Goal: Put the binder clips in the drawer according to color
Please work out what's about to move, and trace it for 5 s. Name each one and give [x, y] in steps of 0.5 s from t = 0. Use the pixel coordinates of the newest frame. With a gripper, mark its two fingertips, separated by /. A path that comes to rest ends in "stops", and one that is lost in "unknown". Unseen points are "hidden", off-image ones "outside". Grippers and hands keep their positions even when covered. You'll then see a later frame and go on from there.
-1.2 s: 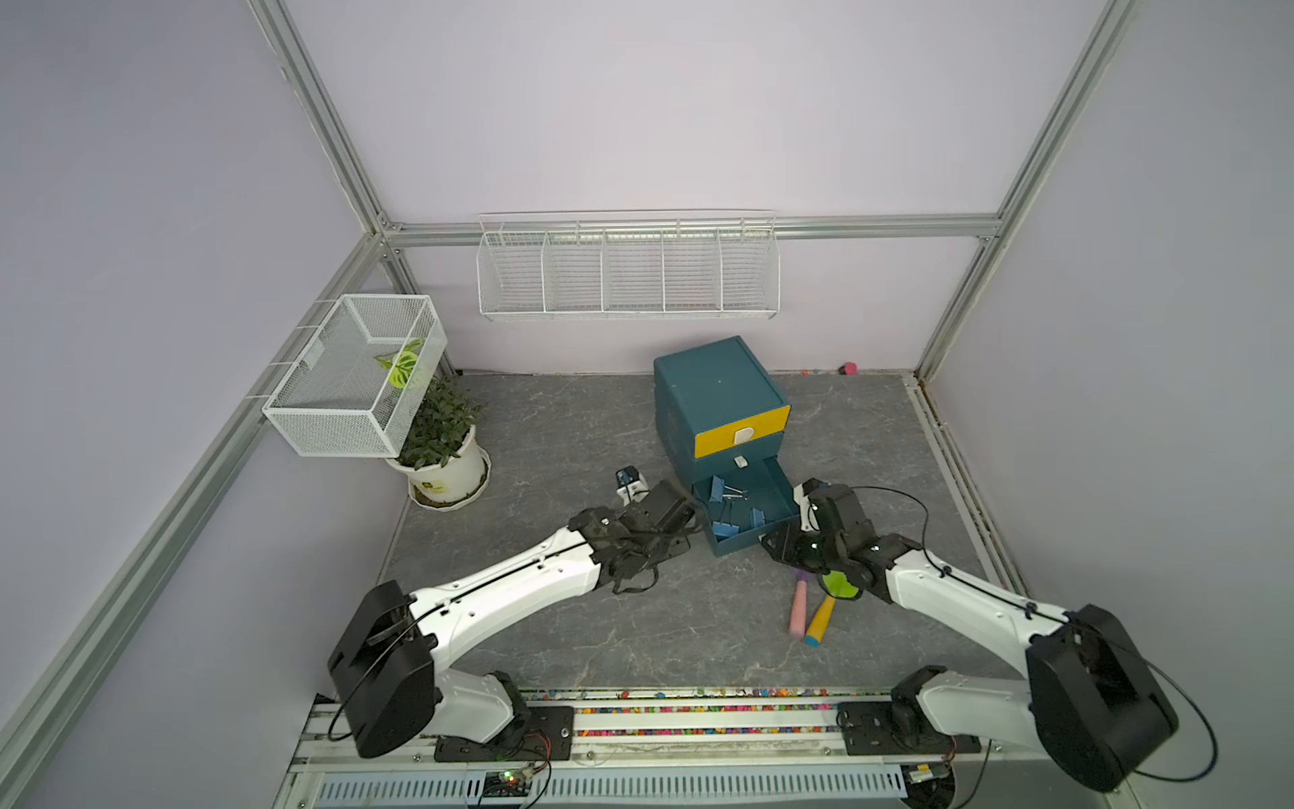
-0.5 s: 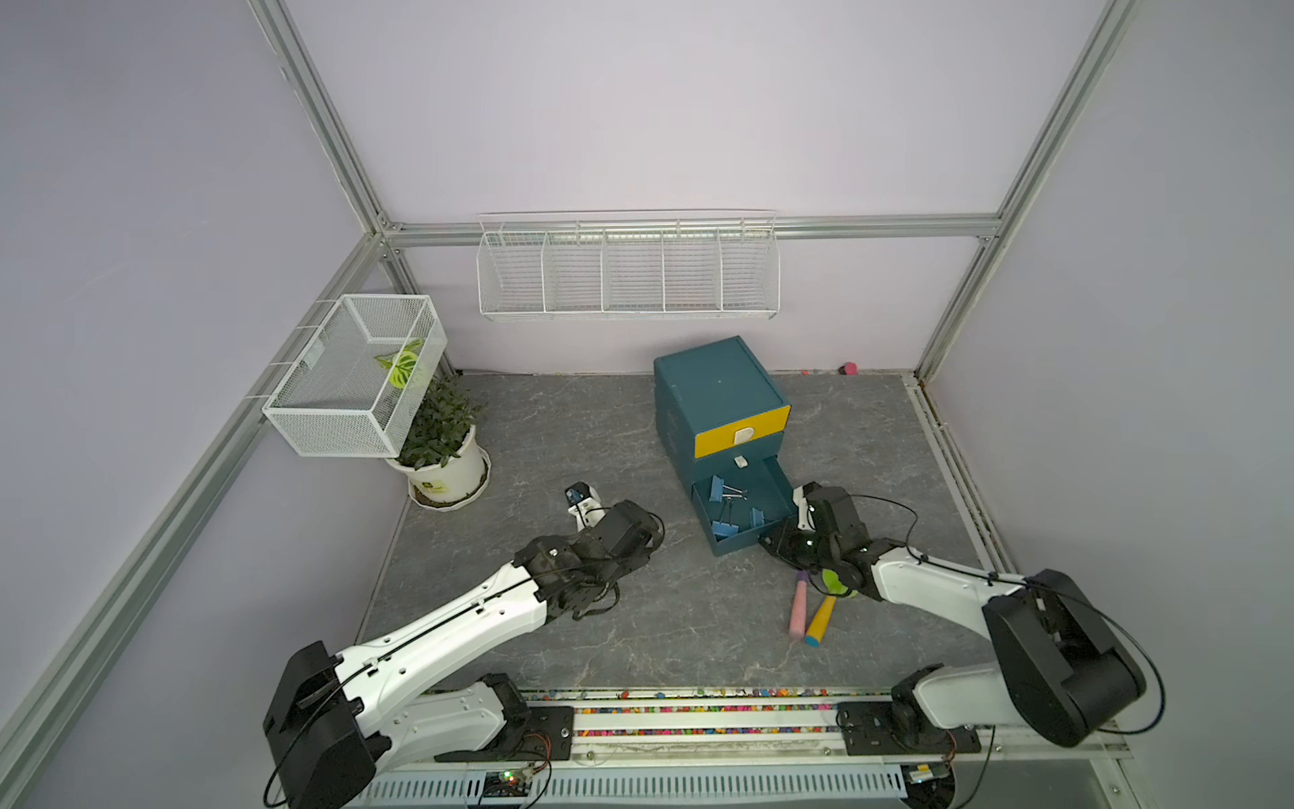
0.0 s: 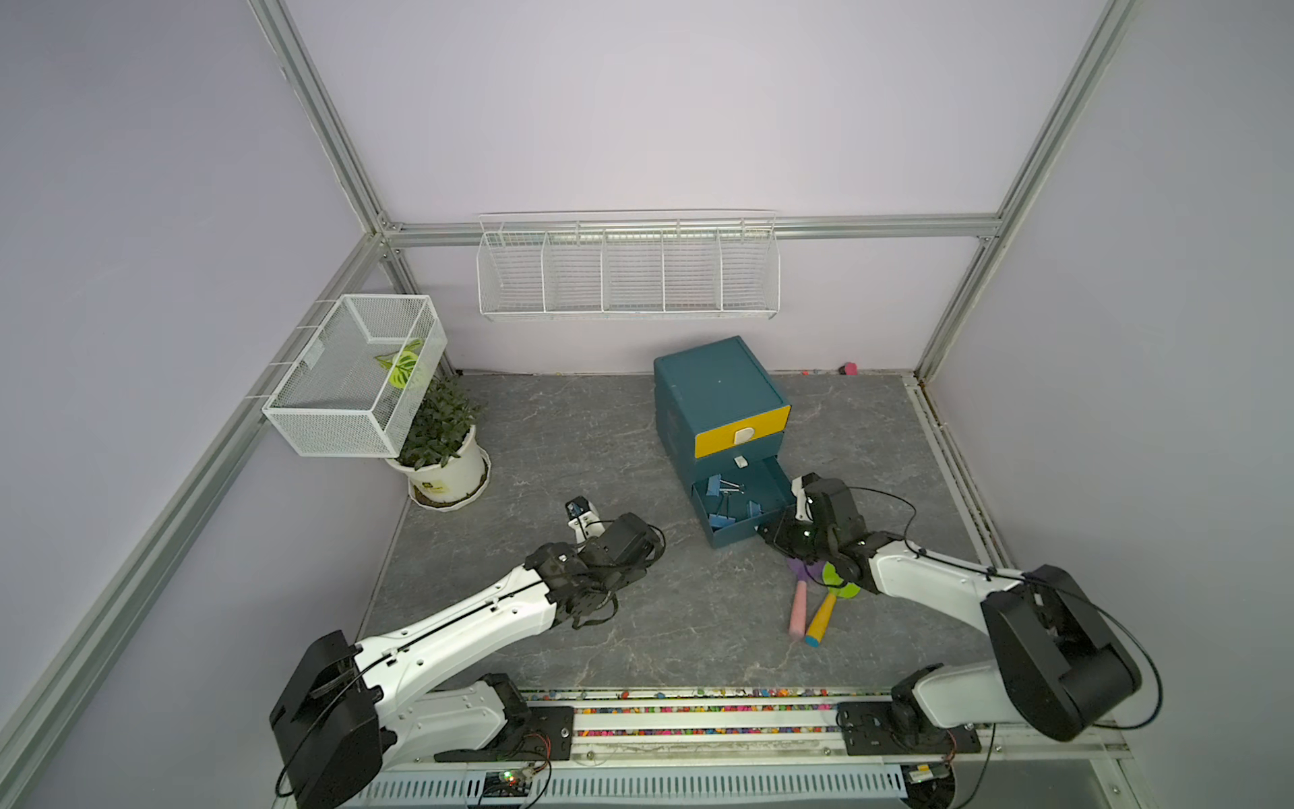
teal bottom drawer: [742, 502] [732, 483] [728, 471] stops
robot's left gripper: [608, 566]/[629, 554] [600, 578]/[620, 566] [598, 577]/[617, 563] [595, 576]/[617, 560] [548, 529]/[590, 496] [482, 497]/[531, 472] stops
robot's right gripper: [756, 526]/[758, 527] [743, 500]/[745, 501] [733, 481]/[734, 482] [729, 476]/[735, 482] [794, 456]/[829, 482] [848, 449]/[900, 470] [839, 482]/[890, 488] [848, 483]/[900, 492] stops

